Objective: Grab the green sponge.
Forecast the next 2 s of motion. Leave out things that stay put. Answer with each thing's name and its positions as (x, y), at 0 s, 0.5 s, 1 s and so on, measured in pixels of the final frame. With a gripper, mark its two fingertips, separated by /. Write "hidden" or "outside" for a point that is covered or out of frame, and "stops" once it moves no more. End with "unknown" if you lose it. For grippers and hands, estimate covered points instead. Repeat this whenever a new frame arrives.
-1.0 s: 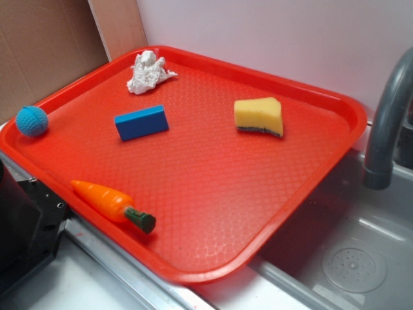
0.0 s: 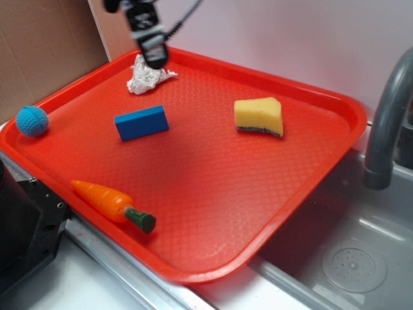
yellow sponge with green pad: (259, 117) (259, 117) (257, 117) (206, 76) (127, 8)
robot's right gripper: (149, 40)/(159, 58) (237, 77)/(239, 104) (261, 110)/(259, 135) (226, 77)/(228, 93) (119, 15)/(131, 22)

